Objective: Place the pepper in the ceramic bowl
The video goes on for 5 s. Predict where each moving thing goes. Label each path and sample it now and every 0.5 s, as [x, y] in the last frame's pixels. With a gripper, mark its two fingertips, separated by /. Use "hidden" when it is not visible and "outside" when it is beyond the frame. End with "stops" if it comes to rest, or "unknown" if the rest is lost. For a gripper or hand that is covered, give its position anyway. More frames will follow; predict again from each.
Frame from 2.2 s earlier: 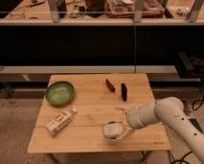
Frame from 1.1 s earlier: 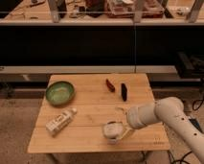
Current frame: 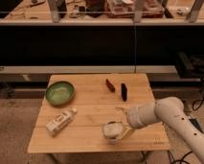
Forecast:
robot's right gripper: [117, 110]/[118, 137] [118, 85]/[116, 108] [117, 66]/[112, 85] [118, 67]/[112, 85] [117, 72]/[110, 89] [115, 74]/[108, 90] [113, 75]/[107, 91] [113, 77]/[108, 92] [113, 77]/[108, 92] [113, 77]/[108, 92] [116, 76]/[112, 91]

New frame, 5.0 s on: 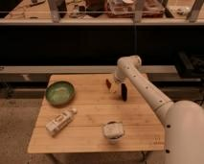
dark red pepper: [110, 86] [110, 86] [110, 86] [110, 86] [110, 86] [110, 86] [110, 86] [110, 86] [109, 87] [106, 88] [103, 89]
robot's right gripper: [116, 76]/[112, 91] [113, 75]/[109, 90] [113, 77]/[109, 92] [114, 77]/[109, 92] [113, 78]/[109, 92] [113, 78]/[111, 93] [112, 79]/[109, 94] [112, 80]/[110, 95] [111, 84]/[110, 94] [109, 84]/[108, 94] [104, 85]/[103, 95]

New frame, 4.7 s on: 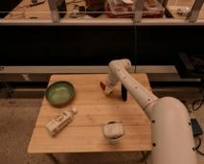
dark red pepper: [105, 88] [101, 90] hidden [99, 92] stops
robot's right gripper: [107, 84]/[106, 94] [102, 86]/[101, 96] [96, 89]/[97, 100] [96, 89]/[97, 102] [97, 82]/[100, 98] [98, 83]/[103, 100] [98, 83]/[103, 99] [97, 83]/[102, 100] [98, 84]/[103, 100] [104, 81]/[104, 96] [101, 81]/[101, 96]

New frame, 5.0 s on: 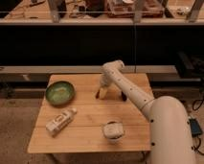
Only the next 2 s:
dark red pepper: [99, 92] [99, 92] [94, 90] [92, 89] [90, 89]
robot's right gripper: [101, 81]/[101, 96] [103, 83]/[102, 95] [102, 87]/[102, 91] [100, 88]/[100, 89] [98, 89]/[98, 90]

